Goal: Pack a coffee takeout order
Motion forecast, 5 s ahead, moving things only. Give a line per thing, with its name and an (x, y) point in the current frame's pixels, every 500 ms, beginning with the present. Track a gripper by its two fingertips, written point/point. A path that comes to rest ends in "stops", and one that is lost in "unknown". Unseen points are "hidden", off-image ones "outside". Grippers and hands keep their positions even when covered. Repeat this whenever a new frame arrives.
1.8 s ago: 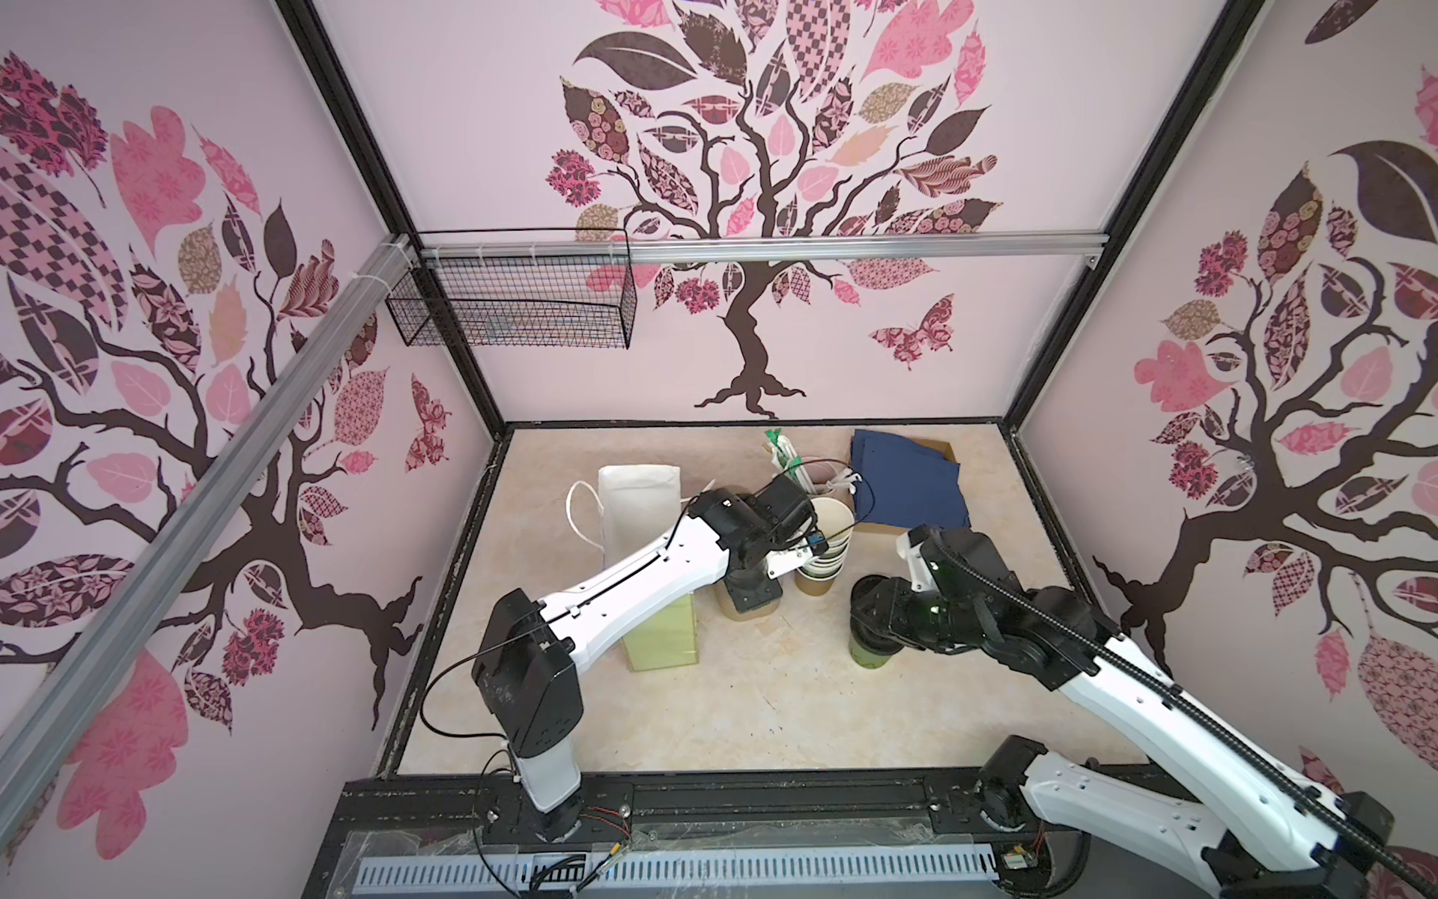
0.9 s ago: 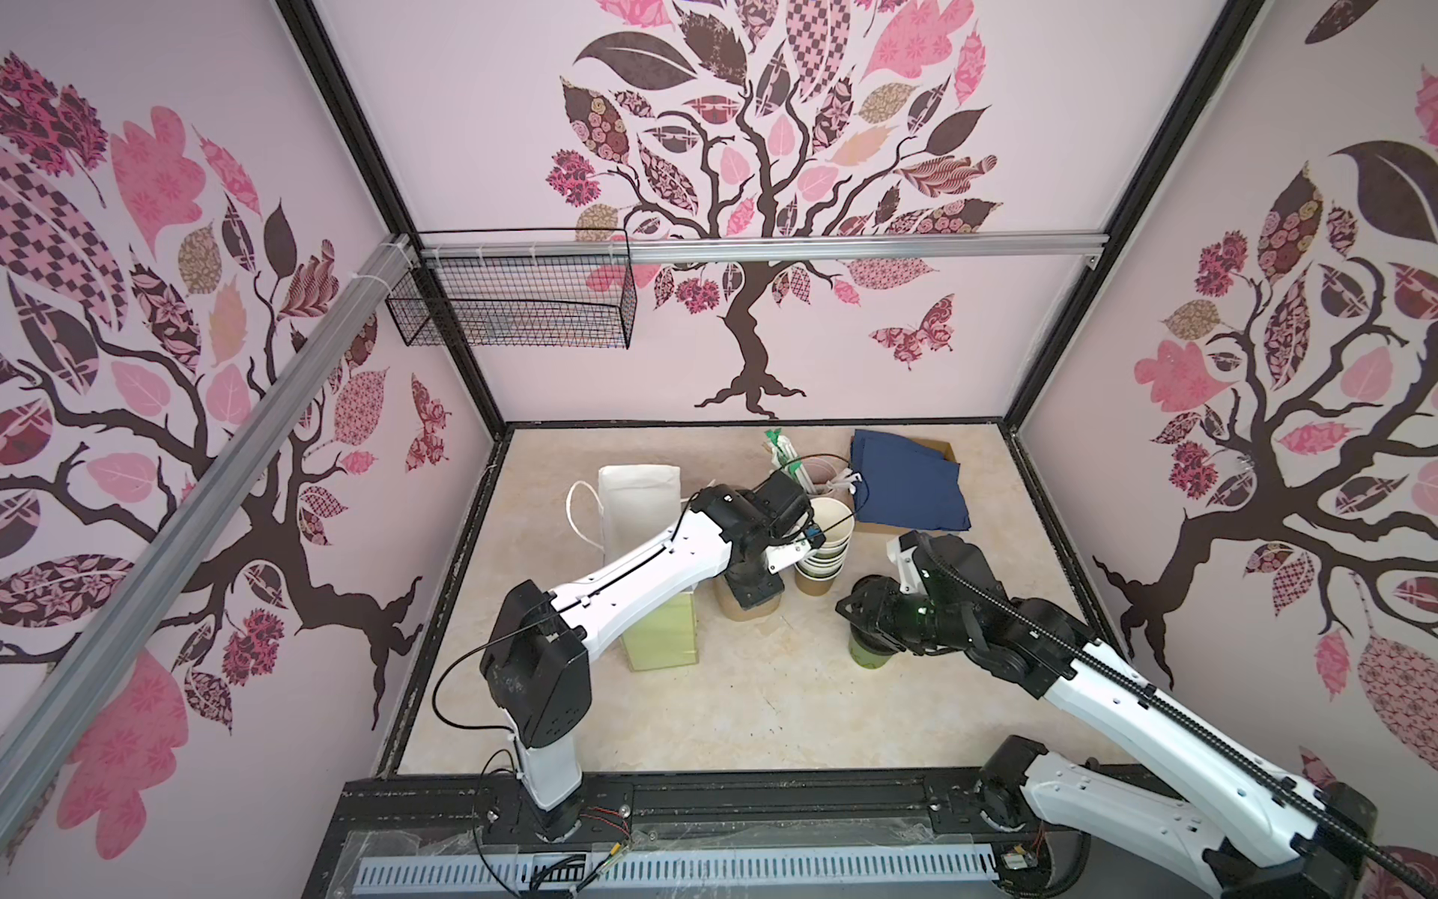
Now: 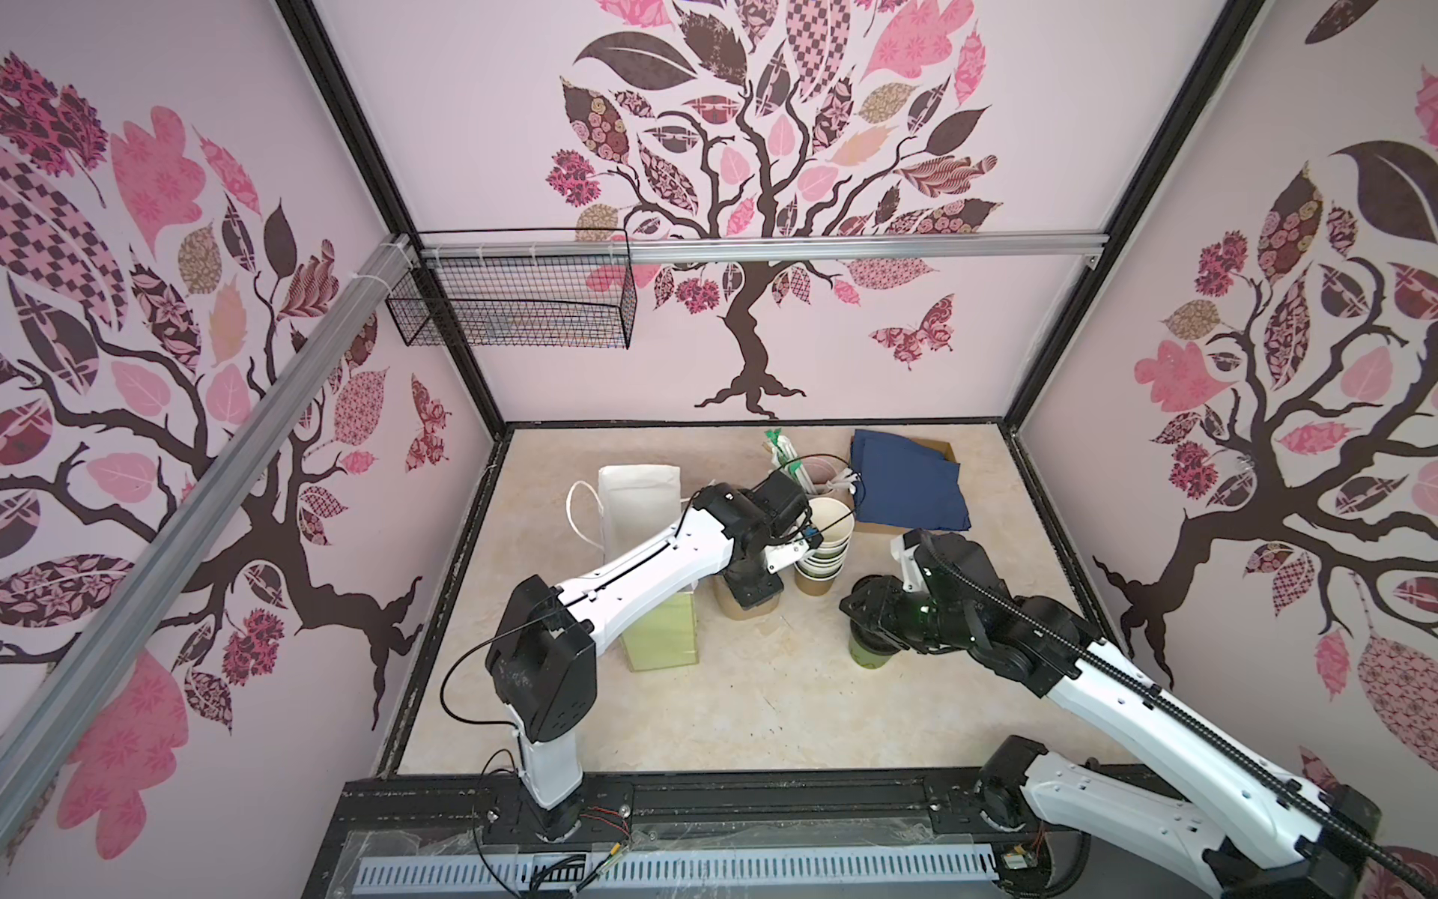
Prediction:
robot's right gripper: (841, 605)/(855, 614) (842, 605)/(857, 614) (830, 596)/(843, 606) (820, 600)/(832, 611) (795, 597)/(807, 609) (777, 597)/(791, 617) (767, 589)/(780, 610) (764, 583)/(775, 605) stops

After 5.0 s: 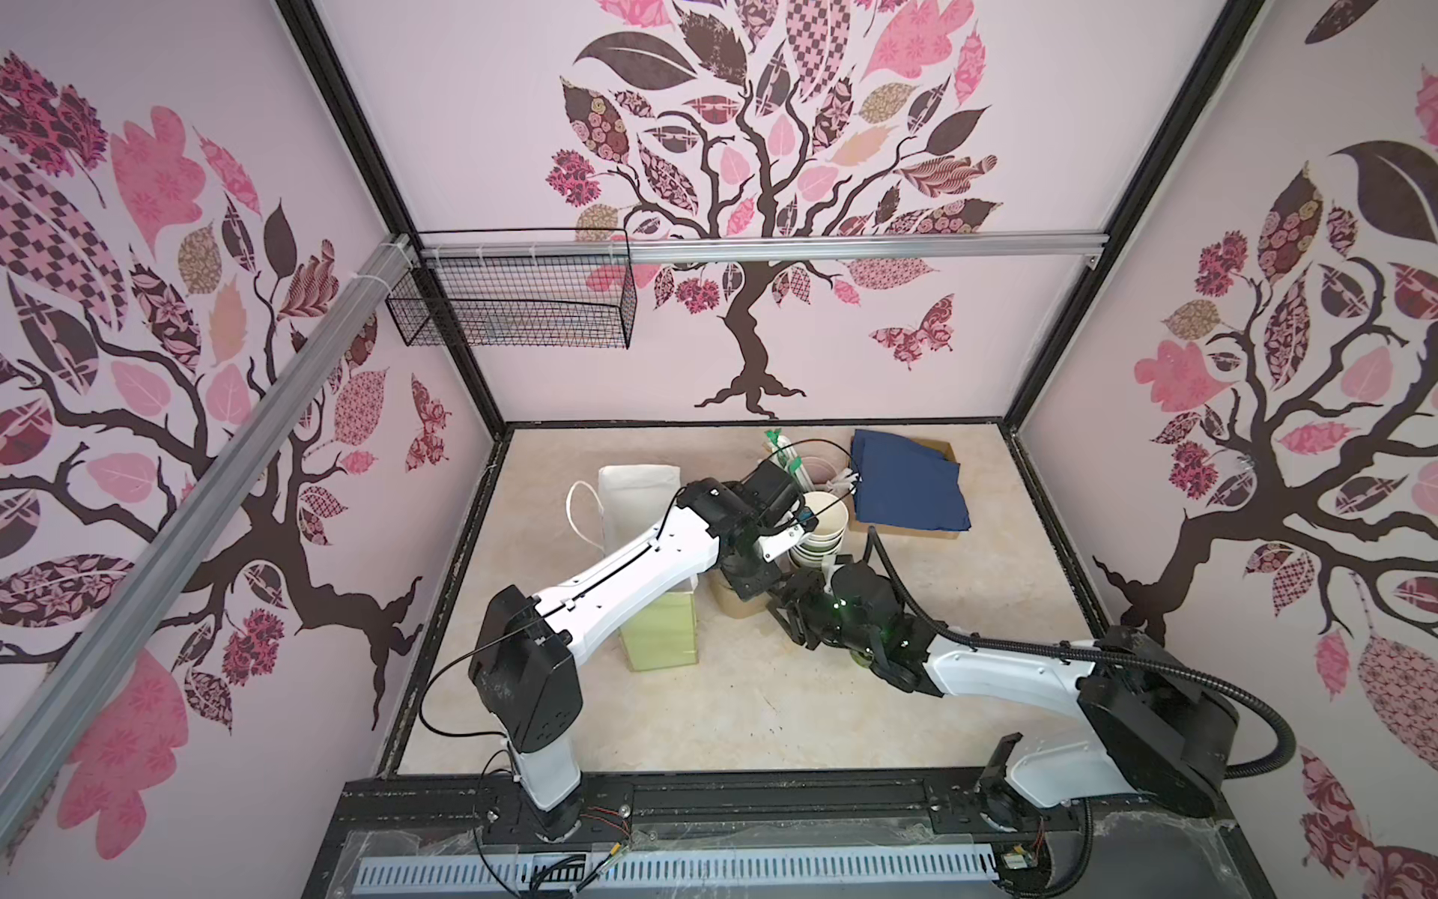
robot's left gripper: (752, 574)/(752, 576) (752, 572)/(752, 573) (751, 569)/(752, 570) (752, 566)/(753, 567) (748, 562)/(749, 564) (747, 556)/(748, 557) (749, 555)/(750, 556) (751, 556)/(752, 557) (750, 559)/(751, 560) (749, 558)/(750, 559) (745, 537)/(759, 559)
robot's right gripper: (760, 580)/(768, 603) (762, 585)/(770, 609) (762, 586)/(771, 610) (762, 585)/(771, 610) (763, 583)/(773, 610) (774, 575)/(783, 601) (785, 561)/(790, 585) (770, 546)/(773, 565) (763, 548)/(765, 558) stops

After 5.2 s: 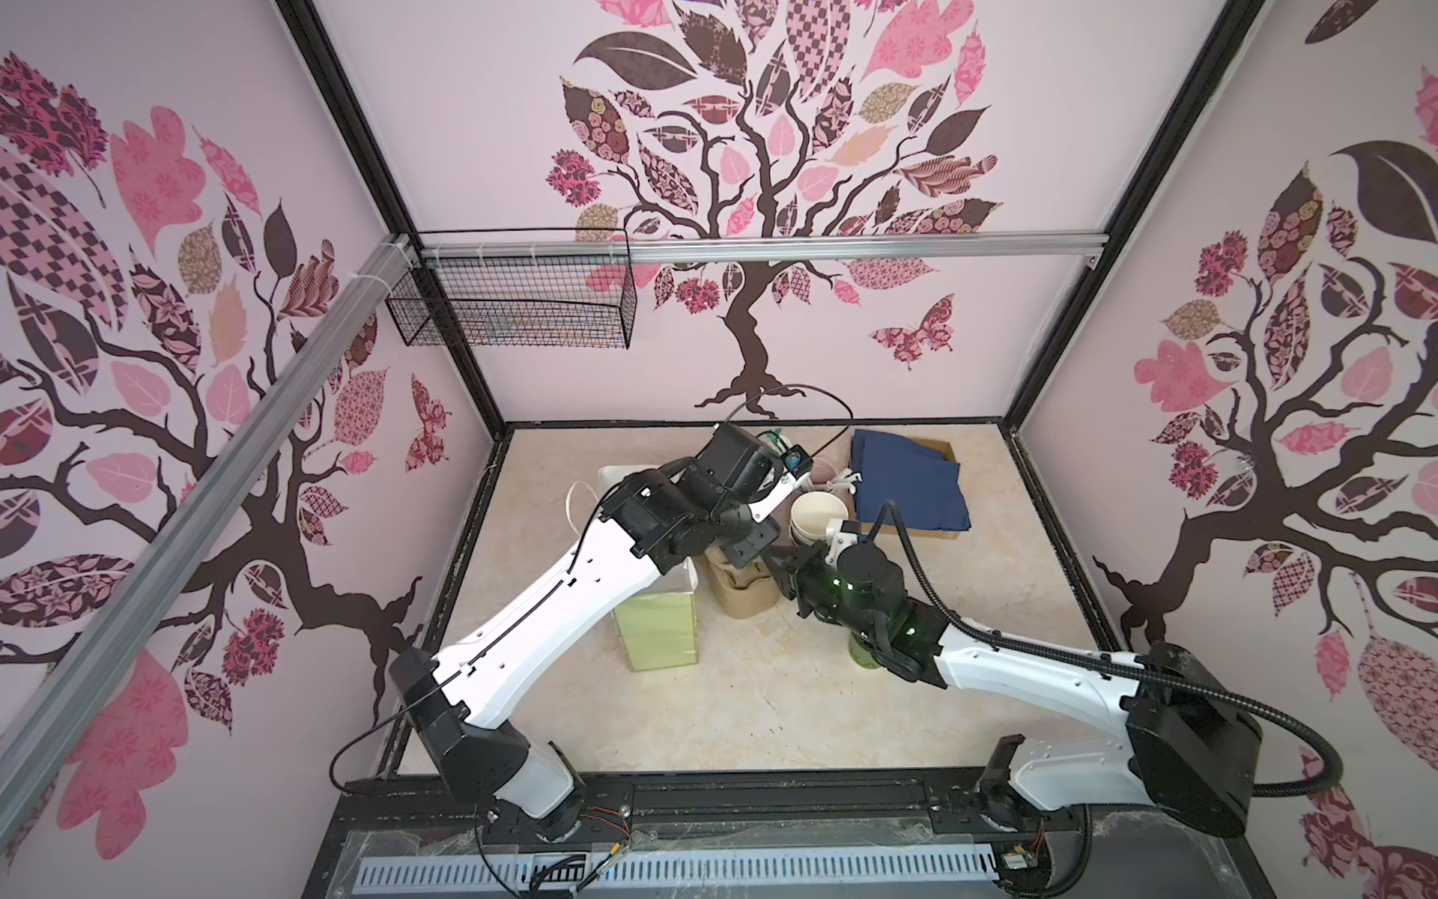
brown pulp cup carrier: (733, 535) (733, 532) (733, 493) (755, 443) (759, 428) (740, 435) (728, 442) (723, 444) (713, 451) (671, 476) (637, 491)
robot's left gripper: (746, 505)/(766, 530) (668, 465)/(701, 469) (661, 465)/(692, 454) (637, 455)/(662, 434) (693, 468)/(713, 433) (682, 451)/(697, 418) (679, 449)/(685, 429) (679, 443)/(681, 436) (677, 445)/(677, 443) (625, 434)/(627, 433) (599, 456)/(601, 455)
robot's right gripper: (760, 549)/(760, 550) (758, 551)/(759, 551) (764, 507)/(764, 508) (801, 465)/(801, 465) (811, 459)/(811, 459) (793, 466)/(793, 467) (785, 475)/(785, 475) (783, 483)/(783, 484) (785, 488)/(793, 509) (808, 484)/(836, 489) (789, 521)/(818, 523)

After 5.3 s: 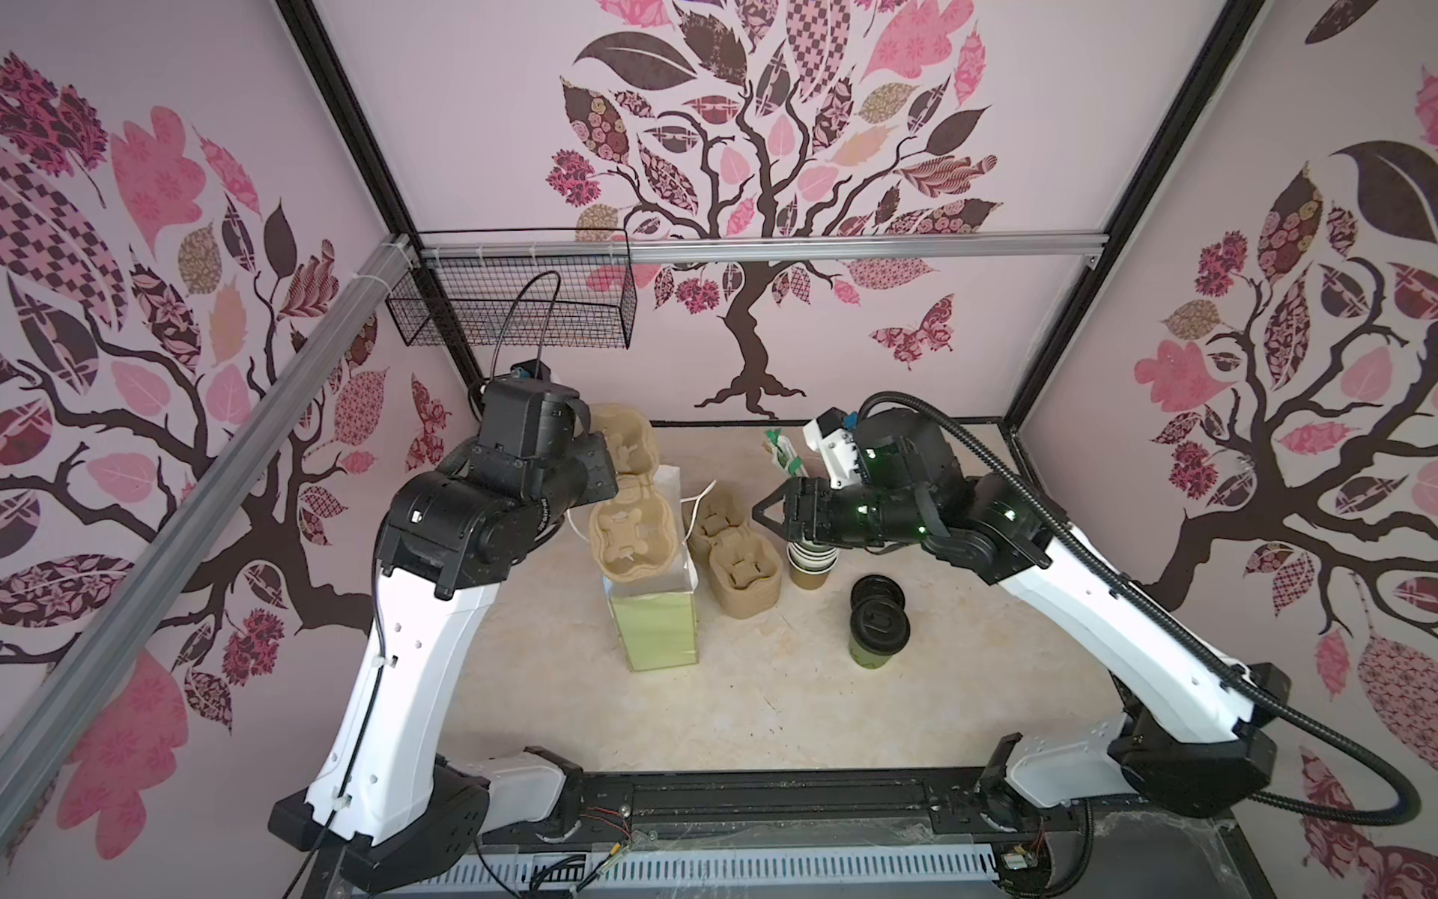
brown pulp cup carrier: (627, 492) (618, 497) (626, 494) (639, 494) (639, 509) (624, 514) (625, 520) stops
robot's left gripper: (586, 457)/(588, 457) (577, 460)/(578, 460) (585, 459)/(587, 458) (607, 450)/(609, 449) (606, 474)/(608, 474) (585, 451)/(586, 450) (589, 480)/(591, 480) (599, 491)/(601, 491) (589, 488)/(591, 488) (586, 487)/(588, 487) (602, 485)/(603, 485)
robot's right gripper: (752, 514)/(784, 520) (698, 494)/(731, 508) (693, 488)/(707, 497) (698, 495)/(700, 496) (701, 507)/(702, 507) stops

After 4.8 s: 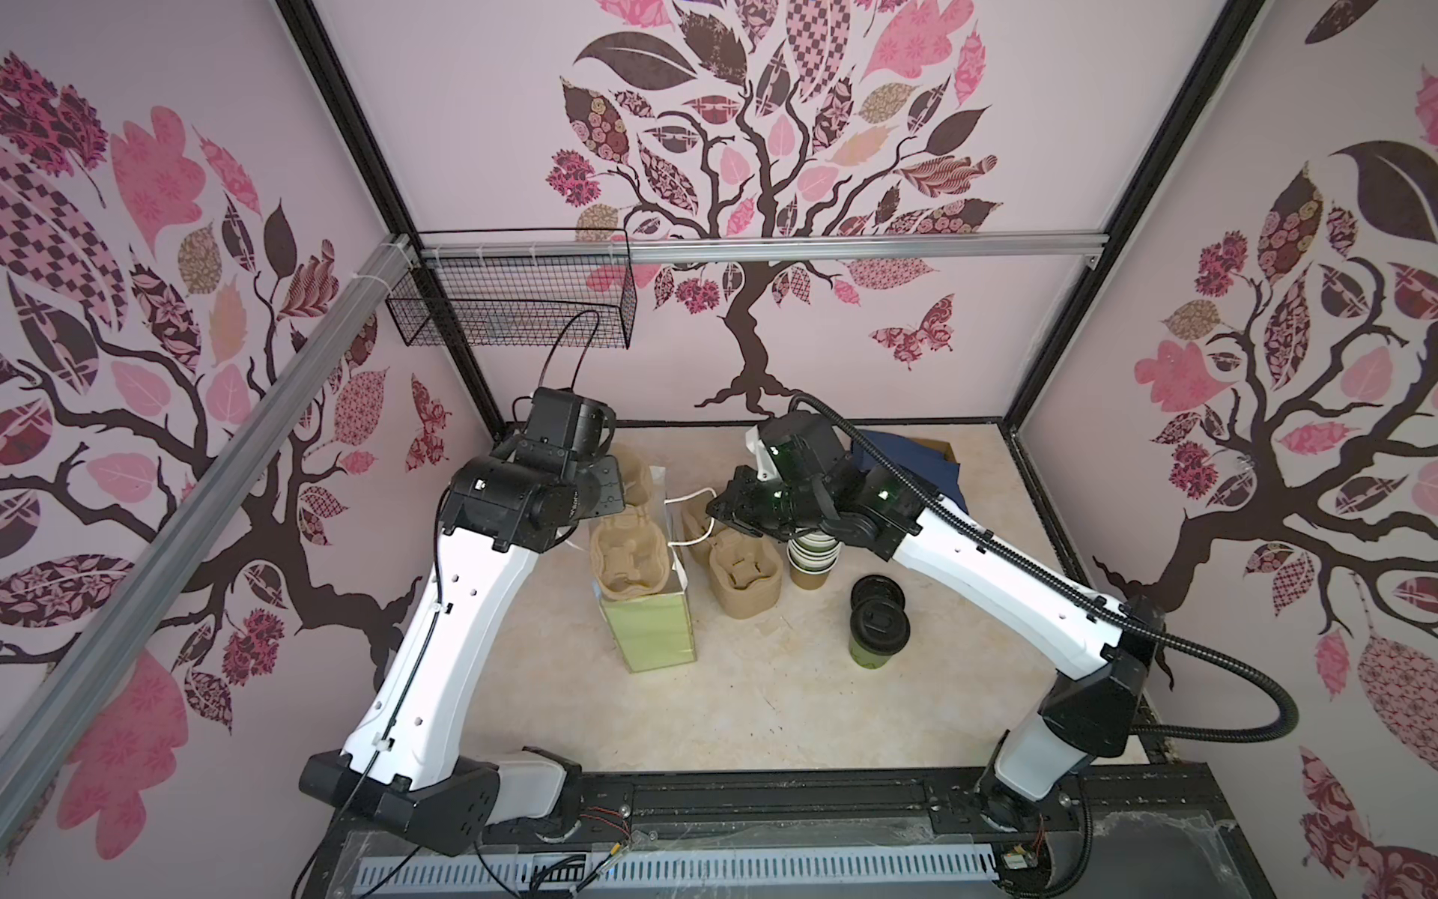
brown pulp cup carrier: (627, 521) (636, 530) (640, 539) (640, 552) stops
robot's left gripper: (591, 485)/(593, 485) (608, 497)/(610, 497) (614, 509)/(615, 508) (608, 522)/(629, 517) (584, 473)/(624, 463) (508, 478)/(580, 462) (547, 547)/(609, 532) (573, 535)/(606, 523) (572, 536)/(602, 525) (546, 541)/(609, 517) (583, 548)/(601, 543)

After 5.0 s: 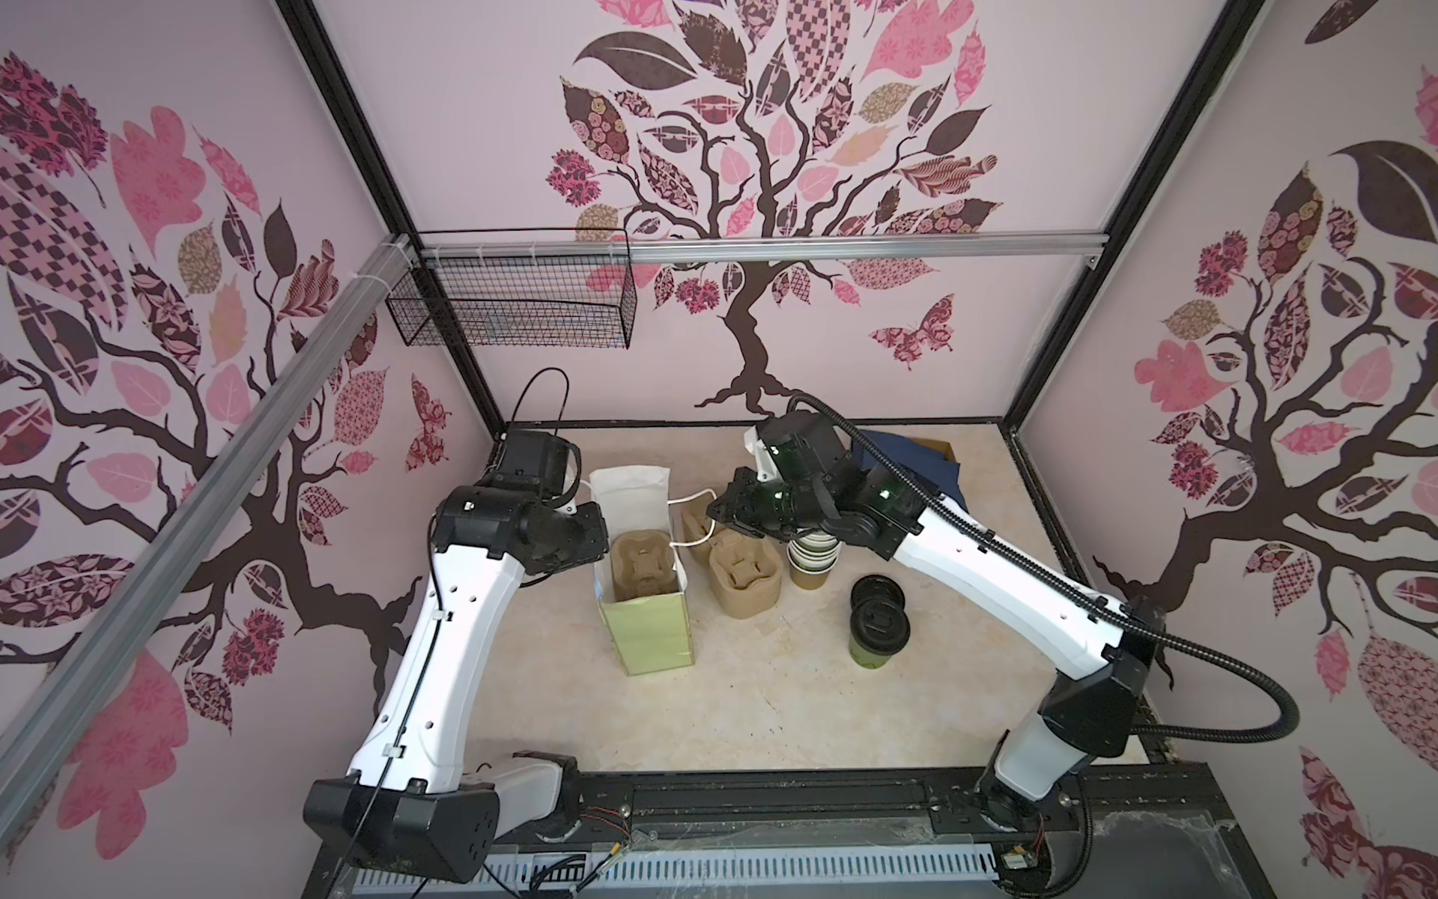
brown pulp cup carrier: (640, 560) (638, 560) (604, 571) (611, 573) (638, 605) (637, 598) (656, 600) (674, 612) (679, 624) (681, 632) hidden
green and white paper bag: (643, 573) (638, 573) (625, 564) (629, 564) (654, 596) (657, 591) (672, 596) (682, 608) stops
robot's left gripper: (583, 548)/(601, 543) (588, 540)/(589, 540) (590, 546)/(592, 546) (589, 560)/(591, 560) (607, 578)/(609, 578) (604, 574)/(606, 574) (625, 565)/(626, 564) (627, 586)/(628, 585) (623, 595)/(624, 594) stops
robot's right gripper: (707, 512)/(708, 512) (699, 510)/(700, 511) (677, 546)/(678, 546) (684, 556)/(685, 556) (701, 579)/(711, 578) (738, 507)/(764, 503) (660, 522)/(673, 521) (654, 585)/(662, 583) (660, 617)/(667, 614) (669, 624)/(676, 621) (672, 630)/(678, 628)

